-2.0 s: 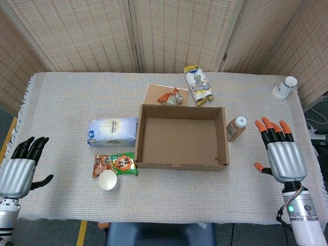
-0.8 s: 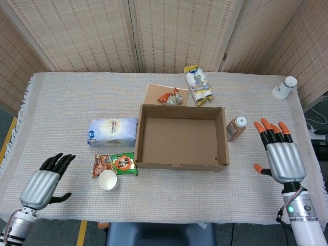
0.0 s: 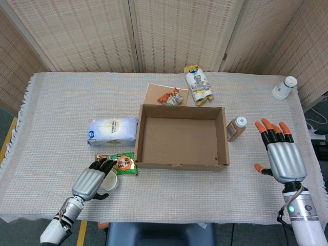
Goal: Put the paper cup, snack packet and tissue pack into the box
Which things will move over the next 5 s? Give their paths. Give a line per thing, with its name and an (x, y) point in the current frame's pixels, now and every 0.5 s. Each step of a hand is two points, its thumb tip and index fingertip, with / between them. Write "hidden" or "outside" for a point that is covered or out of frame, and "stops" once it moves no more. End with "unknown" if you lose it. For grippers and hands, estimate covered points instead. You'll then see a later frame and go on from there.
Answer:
white paper cup: (109, 180) (109, 180) (108, 181) (103, 174) (110, 152) (146, 142) (166, 138) (180, 135) (173, 130) (177, 133) (180, 134)
left robot hand: (108, 195)/(117, 161) (108, 194)/(116, 162) (108, 192)/(114, 169) (104, 184)/(110, 163) (108, 162)/(117, 139) (143, 152)/(155, 127) (154, 150)/(172, 118) (124, 157)/(140, 122) (95, 177)/(102, 144) (100, 182)/(107, 155) (106, 181)/(113, 153)

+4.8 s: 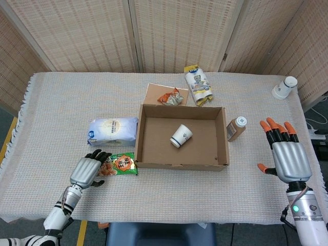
white paper cup: (181, 136) (177, 133) (175, 131) (178, 133) (180, 134) (176, 132) (175, 131) (177, 132) (162, 126) (156, 124) (156, 124)
green and orange snack packet: (115, 165) (115, 165) (115, 165) (115, 165) (110, 156) (129, 139) (164, 133) (179, 144) (173, 152) stops
left robot hand: (104, 181)/(111, 154) (108, 180)/(115, 153) (111, 177)/(116, 153) (110, 173)/(113, 155) (102, 165)/(105, 147) (117, 148)/(123, 127) (151, 142)/(158, 120) (173, 143)/(181, 115) (144, 132)/(153, 97) (123, 139)/(132, 107) (115, 145)/(122, 115)

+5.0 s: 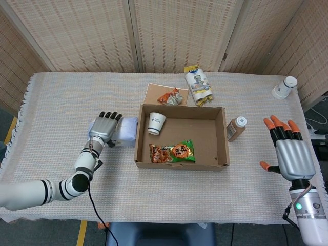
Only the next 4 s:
pale blue tissue pack: (113, 132) (113, 132) (114, 130) (117, 106) (158, 108) (181, 123) (181, 129) (177, 132) (177, 132)
left robot hand: (114, 145)/(122, 115) (110, 146)/(116, 117) (111, 139)/(114, 116) (112, 118)/(116, 90) (149, 121)/(155, 91) (174, 133)/(185, 100) (140, 126)/(146, 89) (92, 127)/(94, 89) (56, 172)/(58, 136)
right robot hand: (260, 162)/(265, 119) (260, 162)/(264, 119) (261, 162)/(265, 119) (260, 162)/(265, 119) (260, 162)/(265, 119) (261, 162)/(267, 118) (260, 163)/(265, 119) (258, 165)/(262, 121) (255, 167)/(257, 124)

